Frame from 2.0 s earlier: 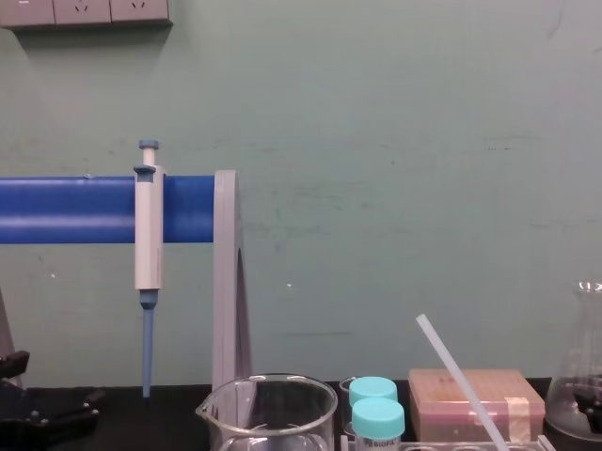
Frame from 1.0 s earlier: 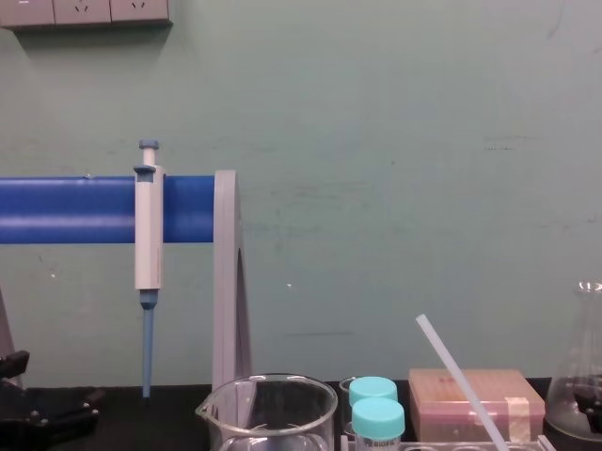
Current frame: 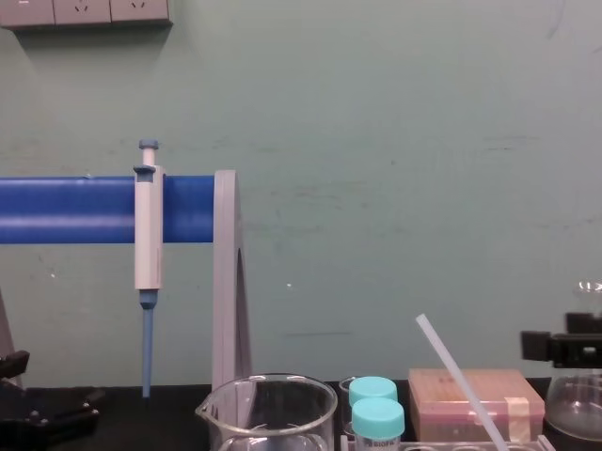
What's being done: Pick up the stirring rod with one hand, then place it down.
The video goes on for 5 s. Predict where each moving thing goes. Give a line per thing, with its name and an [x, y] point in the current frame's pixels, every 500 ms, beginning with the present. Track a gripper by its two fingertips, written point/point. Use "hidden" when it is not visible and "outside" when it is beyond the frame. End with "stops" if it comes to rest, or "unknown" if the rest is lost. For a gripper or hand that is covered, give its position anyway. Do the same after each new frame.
white translucent stirring rod: [501, 449] [501, 449] [501, 449] [501, 449] [501, 449] [501, 449] [502, 447] [505, 436] [500, 388] [519, 252] [532, 164]
right black gripper: [526, 345]/[570, 324] [473, 392]/[509, 354] [436, 419]/[471, 371] [421, 414]/[461, 368] [410, 409]/[451, 364] [411, 405]/[446, 366] [423, 395]/[441, 374] [433, 376]/[441, 367] [441, 316]/[447, 310] [472, 183]/[478, 178] [493, 97]/[498, 92]

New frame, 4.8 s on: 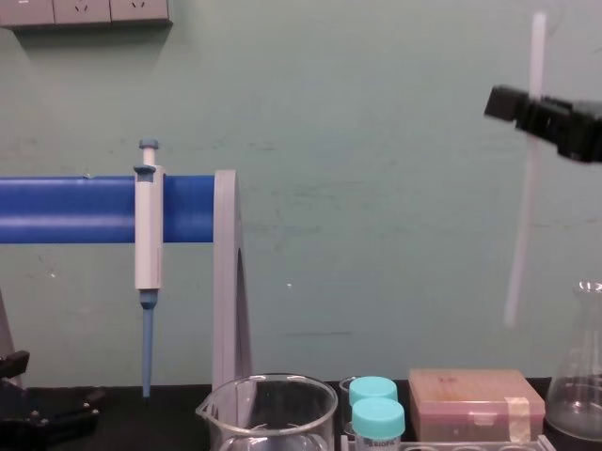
white translucent stirring rod: [530, 171] [535, 153] [540, 159] [542, 162] [543, 163] [542, 167] [540, 170] [544, 185] [563, 261] [555, 312] [541, 344]
right black gripper: [491, 103]/[497, 99] [495, 87]/[500, 82] [499, 92]/[504, 86] [499, 94]/[505, 88] [499, 96]/[505, 90] [499, 100]/[505, 94] [497, 104]/[503, 98] [500, 120]/[506, 115] [516, 194]/[522, 188] [508, 241]/[514, 235] [495, 269]/[500, 263]

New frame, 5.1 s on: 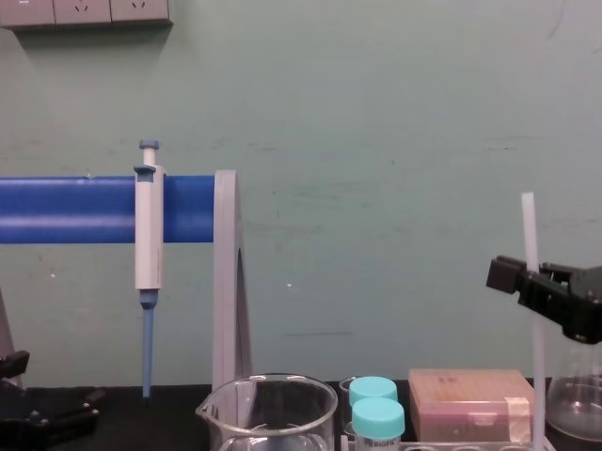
white translucent stirring rod: [538, 350] [533, 397] [534, 422] [536, 434] [537, 440] [531, 441] [523, 445] [517, 449] stops
right black gripper: [492, 274]/[498, 269] [485, 319]/[491, 314] [485, 346]/[491, 339] [486, 359]/[493, 351] [486, 365]/[493, 356] [479, 367]/[493, 352] [470, 373]/[499, 345] [469, 385]/[509, 345] [493, 411]/[528, 365] [532, 394]/[554, 353] [571, 378]/[581, 342]

